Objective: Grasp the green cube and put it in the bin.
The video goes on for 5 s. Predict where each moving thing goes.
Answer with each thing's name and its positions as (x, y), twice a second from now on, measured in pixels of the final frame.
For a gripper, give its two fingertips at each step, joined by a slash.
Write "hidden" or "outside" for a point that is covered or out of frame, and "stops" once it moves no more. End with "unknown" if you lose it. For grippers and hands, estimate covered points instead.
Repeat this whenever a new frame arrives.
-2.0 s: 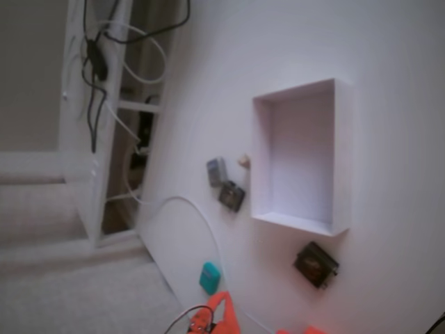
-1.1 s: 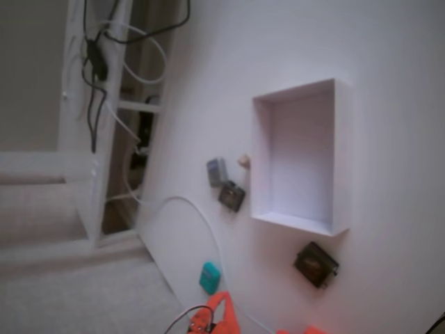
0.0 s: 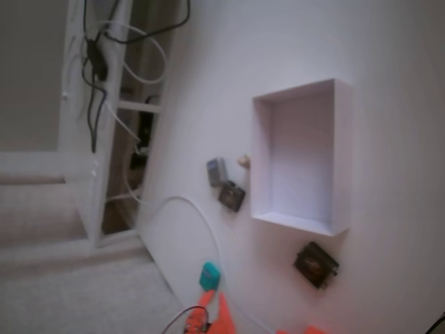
green block: (210, 278) (210, 278) (210, 278) (210, 278) (210, 278) (210, 278) (211, 278) (207, 275) (194, 265) (181, 255) (196, 222)
orange gripper: (213, 291)/(222, 292) (87, 321)/(135, 318) (98, 293)/(143, 299) (159, 272)/(191, 289) (183, 268)/(213, 286) (197, 267)/(224, 284) (198, 266)/(222, 280) (197, 266)/(218, 277) (185, 256)/(205, 268) (173, 247)/(193, 258) (188, 210)/(207, 231)

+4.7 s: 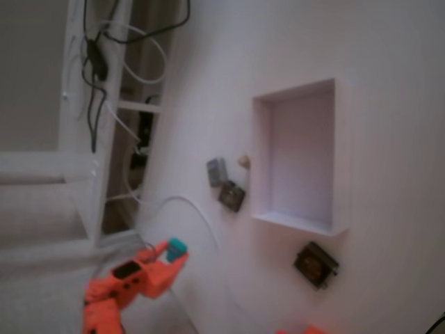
green block: (176, 250) (209, 203) (241, 170) (283, 150) (317, 130) stops
orange gripper: (168, 243)/(188, 255) (202, 188)/(220, 216) (237, 149)/(252, 189) (249, 121)/(275, 177) (172, 128)/(231, 183) (64, 258)/(139, 257) (99, 305)/(170, 292) (140, 302)/(206, 296) (186, 298)/(225, 297) (223, 299)/(227, 298) (223, 299)/(227, 298)

